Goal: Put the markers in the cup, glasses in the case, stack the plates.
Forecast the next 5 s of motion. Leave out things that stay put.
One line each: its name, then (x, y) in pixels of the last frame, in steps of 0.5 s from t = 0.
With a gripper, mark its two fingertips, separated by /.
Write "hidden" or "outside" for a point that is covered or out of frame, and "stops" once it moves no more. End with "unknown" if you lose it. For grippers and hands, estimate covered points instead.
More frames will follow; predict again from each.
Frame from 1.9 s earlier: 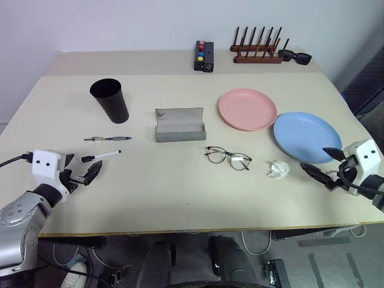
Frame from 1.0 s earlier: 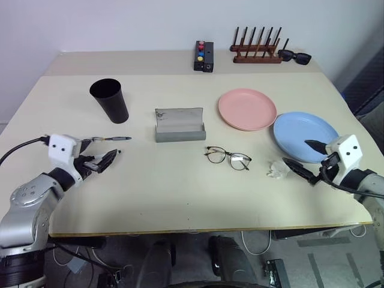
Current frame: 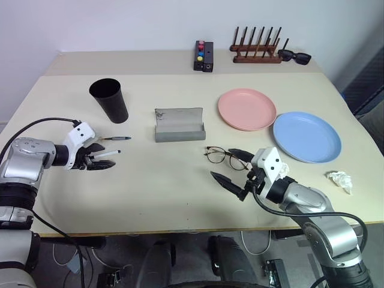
white marker with black cap: (101, 155) (104, 157) (99, 63) (100, 57) (103, 63) hidden hidden hidden hidden hidden hidden
grey pen: (108, 139) (108, 139) (108, 139) (108, 139) (108, 139) (108, 139) (108, 139) (108, 139) (107, 139) (104, 140) (119, 142)
left gripper: (105, 148)/(116, 163) (112, 152)/(115, 155) (99, 56)/(104, 57) (96, 49)/(102, 50) (99, 55)/(105, 56) (94, 57)/(109, 59) (86, 56)/(116, 60) (109, 65)/(133, 85) (115, 126)/(125, 144) (116, 139)/(118, 143) (128, 131)/(130, 134)
right gripper: (228, 150)/(210, 172) (226, 150)/(209, 172) (224, 145)/(207, 168) (221, 143)/(205, 166) (222, 119)/(202, 144) (209, 107)/(189, 133) (205, 106)/(185, 133) (206, 111)/(187, 138) (203, 117)/(185, 144) stops

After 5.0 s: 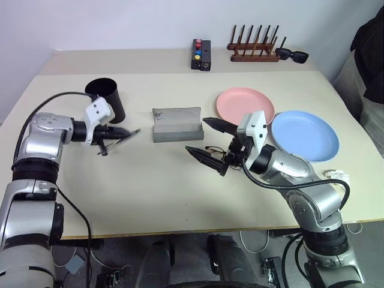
grey pen: (119, 142) (122, 67) (111, 64) (101, 61) hidden hidden (117, 95) hidden (117, 95) stops
left gripper: (128, 131)/(130, 134) (119, 55)/(122, 58) (107, 52)/(111, 54) (95, 49)/(100, 50) (84, 51)/(106, 52) (86, 37)/(113, 42) (92, 18)/(120, 27) (138, 68)/(156, 84) (171, 114)/(182, 135) (176, 126)/(182, 149) (173, 132)/(177, 147)
right gripper: (202, 119)/(185, 146) (196, 109)/(178, 137) (195, 109)/(177, 138) (195, 109)/(176, 138) (196, 111)/(178, 139) (204, 110)/(185, 138) (213, 108)/(194, 136) (229, 120)/(211, 147) (239, 134)/(222, 160) (237, 141)/(220, 167) (231, 143)/(215, 169)

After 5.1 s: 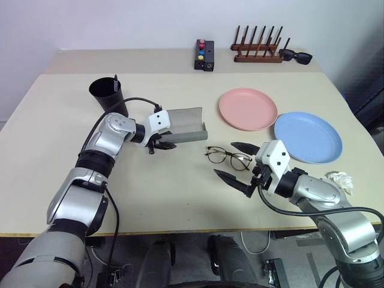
grey glasses case: (181, 126) (180, 126) (175, 143) (166, 162) stops
left gripper: (172, 133)/(176, 146) (173, 139)/(176, 145) (163, 157)/(166, 163) (155, 176)/(159, 183) (159, 169)/(160, 180) (155, 157)/(156, 170) (142, 149)/(147, 162) (144, 157)/(148, 169) (147, 158)/(151, 171) (149, 158)/(153, 172) (139, 154)/(145, 166)
right gripper: (230, 143)/(214, 169) (229, 142)/(212, 167) (228, 141)/(211, 167) (224, 143)/(208, 170) (224, 143)/(209, 170) (228, 143)/(216, 166) (229, 145)/(222, 160) (229, 148)/(225, 154) (229, 149)/(227, 153) (230, 149)/(227, 152) (225, 146)/(223, 149)

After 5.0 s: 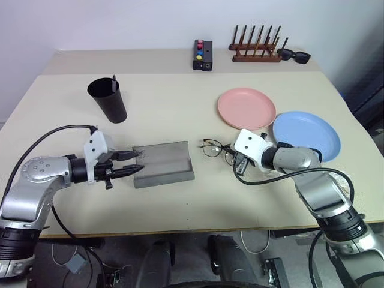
grey glasses case: (164, 164) (164, 164) (164, 165) (164, 167) (165, 169) (165, 170) (165, 171) (167, 175) stops
round-framed eyeglasses: (223, 152) (171, 159) (160, 167) (166, 170) (167, 173) (169, 173) (168, 173) hidden hidden hidden hidden
left gripper: (139, 154)/(145, 166) (125, 145)/(132, 156) (122, 146)/(129, 157) (123, 146)/(130, 156) (125, 137)/(134, 150) (129, 121)/(144, 140) (154, 146)/(155, 151) (160, 168)/(161, 174) (170, 164)/(171, 169) (175, 154)/(176, 159) (175, 155)/(177, 160)
right gripper: (225, 146)/(223, 149) (172, 150)/(171, 154) (161, 158)/(160, 162) (166, 159)/(165, 168) (167, 147)/(165, 168) (172, 139)/(171, 160) (195, 148)/(192, 169) (202, 148)/(198, 168) (214, 144)/(208, 163) (234, 132)/(226, 148) (247, 122)/(242, 134)

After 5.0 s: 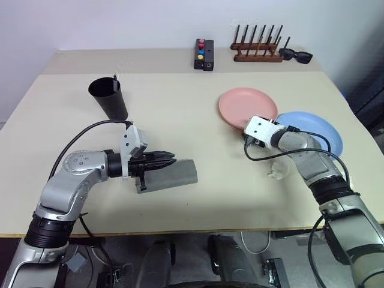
pink plate: (248, 109) (249, 108) (242, 138) (240, 148) stops
blue plate: (308, 137) (313, 140) (313, 140) (313, 140) (313, 140) (319, 138) (286, 101) (242, 139) (241, 146) stops
crumpled white paper ball: (278, 170) (278, 170) (278, 170) (278, 170) (278, 170) (278, 170) (278, 170) hidden hidden (278, 170) (285, 165)
left gripper: (175, 155)/(177, 160) (173, 154)/(175, 158) (173, 150)/(175, 154) (181, 149)/(183, 153) (191, 146)/(194, 151) (194, 148)/(196, 153) (178, 144)/(181, 148) (172, 140)/(174, 145) (172, 140)/(174, 144) (187, 146)/(189, 151) (187, 147)/(189, 152)
right gripper: (247, 122)/(242, 134) (244, 126)/(241, 131) (240, 159)/(239, 163) (264, 161)/(259, 172) (306, 154)/(294, 168) (309, 158)/(303, 165) (278, 128)/(274, 132) (242, 161)/(241, 166) (248, 152)/(244, 174) (285, 154)/(272, 172) (290, 158)/(282, 167)

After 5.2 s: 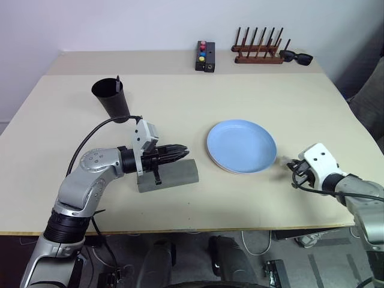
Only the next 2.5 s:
crumpled white paper ball: (289, 163) (265, 146) (248, 154) stops
crumpled white tissue: hidden (341, 181) hidden (341, 180) (309, 149) (256, 144)
left gripper: (188, 147)/(190, 152) (187, 145)/(189, 150) (196, 147)/(198, 152) (204, 151)/(206, 156) (196, 148)/(198, 153) (183, 140)/(186, 144)
right gripper: (292, 160)/(287, 164) (275, 134)/(265, 145) (303, 151)/(287, 162) (344, 171)/(333, 175) (311, 145)/(306, 150) (259, 137)/(250, 148)

